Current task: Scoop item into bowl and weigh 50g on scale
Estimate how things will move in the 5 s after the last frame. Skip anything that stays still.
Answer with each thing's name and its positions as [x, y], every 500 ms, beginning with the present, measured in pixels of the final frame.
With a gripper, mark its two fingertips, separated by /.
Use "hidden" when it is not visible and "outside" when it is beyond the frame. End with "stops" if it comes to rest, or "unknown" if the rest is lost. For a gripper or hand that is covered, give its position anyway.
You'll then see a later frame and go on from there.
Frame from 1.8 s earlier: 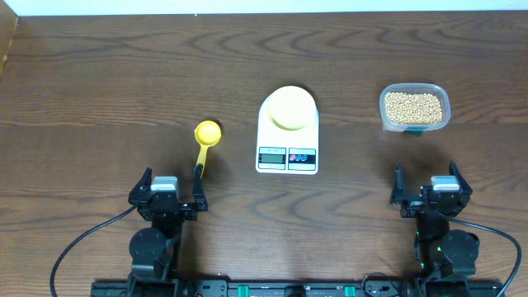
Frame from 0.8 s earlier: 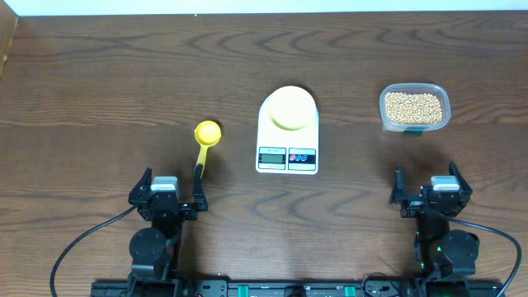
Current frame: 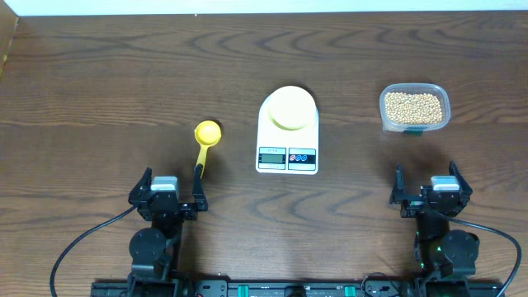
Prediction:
robot's left gripper: [152, 169]/[196, 169] [152, 169]/[196, 169] [152, 169]/[196, 169] [152, 169]/[196, 169] [152, 168]/[196, 168] [152, 170]/[196, 170] [147, 161]/[193, 162] [150, 141]/[195, 143] [144, 118]/[188, 119] [155, 113]/[196, 116] [158, 124]/[197, 126]

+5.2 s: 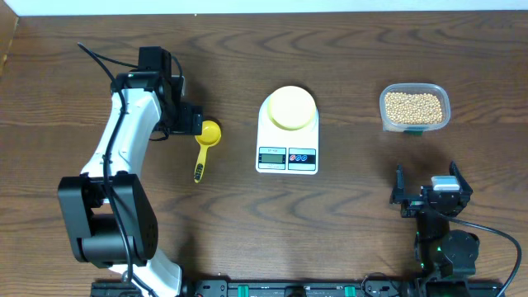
robot's left gripper: [158, 127]/[196, 128] [164, 126]/[202, 127] [167, 132]/[203, 133] [172, 135]/[207, 136] stops

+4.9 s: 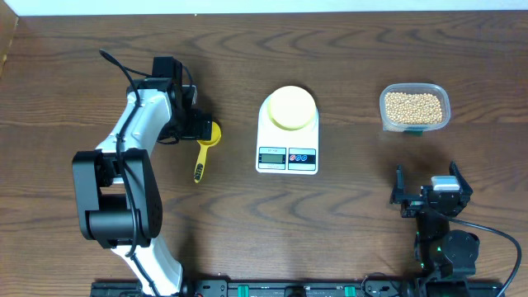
yellow measuring scoop: [205, 144] [205, 144] [205, 144] [205, 146] [205, 147] [201, 146] [198, 145] [198, 145] [194, 139] [190, 129] [190, 126]
robot's left gripper: [172, 134]/[207, 135] [173, 137]/[208, 137] [173, 137]/[208, 138] [174, 142]/[209, 143] [177, 143]/[209, 144] [184, 143]/[204, 143] [194, 141]/[196, 141] [194, 140]/[195, 140] [188, 131]/[190, 131] [183, 119]/[184, 119] [182, 118]/[183, 117]

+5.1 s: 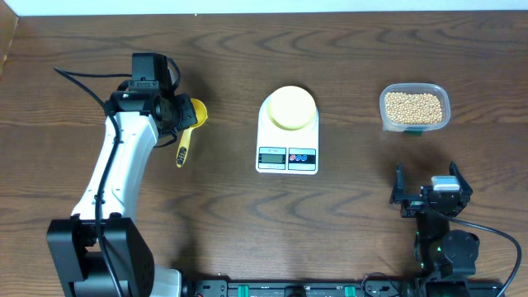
yellow measuring scoop: [190, 125] [191, 125] [191, 126] [191, 126] [192, 126] [197, 124] [201, 123] [201, 121] [205, 118] [209, 116] [210, 115]
robot's left gripper: [182, 118]/[183, 117] [182, 119]/[183, 118] [182, 119]/[183, 118] [182, 119]/[183, 119] [182, 121]/[183, 120] [190, 127]/[190, 125] [192, 126]/[192, 125] [192, 127]/[192, 125] [199, 126]/[199, 125] [203, 126]/[203, 125] [204, 125]/[203, 123]

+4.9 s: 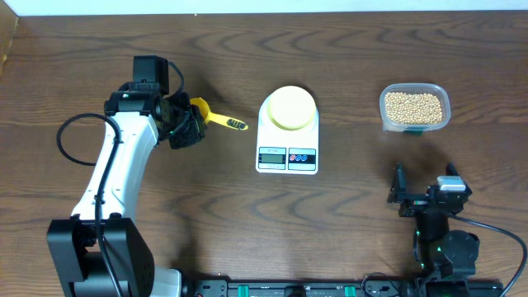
yellow measuring scoop: [210, 116] [211, 115] [219, 113] [238, 109] [255, 107] [273, 104] [281, 100] [286, 95] [291, 90] [289, 97] [288, 101]
robot's left gripper: [204, 125]/[203, 124] [205, 123]/[204, 122] [211, 123]/[211, 121] [235, 118]/[234, 117] [257, 115]/[257, 114] [271, 112]/[271, 110] [280, 108]/[279, 107] [283, 108]/[283, 106] [286, 98]/[286, 96] [284, 105]/[284, 103] [283, 109]/[283, 107]
robot's right gripper: [397, 164]/[443, 165] [389, 144]/[433, 139] [353, 113]/[378, 102] [310, 109]/[326, 106] [288, 114]/[305, 112] [287, 114]/[303, 113] [295, 108]/[308, 108] [301, 103]/[312, 104] [302, 93]/[314, 94] [294, 101]/[303, 101] [296, 104]/[302, 105]

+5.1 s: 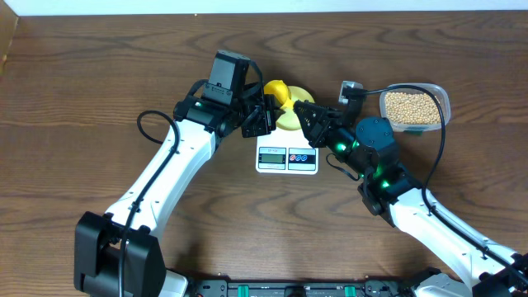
yellow measuring scoop: [288, 102] [288, 102] [293, 102] [312, 90] [340, 80] [368, 79] [374, 76] [380, 72] [379, 76] stops
robot's left gripper: [283, 110]/[282, 108] [283, 110]/[282, 108] [284, 125]/[281, 93] [273, 107]/[282, 73] [260, 112]/[287, 98] [227, 125]/[261, 127] [224, 131]/[258, 141] [236, 135]/[271, 144] [247, 134]/[282, 142] [254, 142]/[287, 152] [258, 144]/[291, 156]
robot's right gripper: [297, 104]/[303, 104] [301, 104]/[301, 104] [302, 104]/[302, 104] [320, 89]/[320, 89] [352, 80]/[352, 80] [380, 79]/[380, 79] [384, 73]/[384, 73] [387, 75]/[387, 75] stops

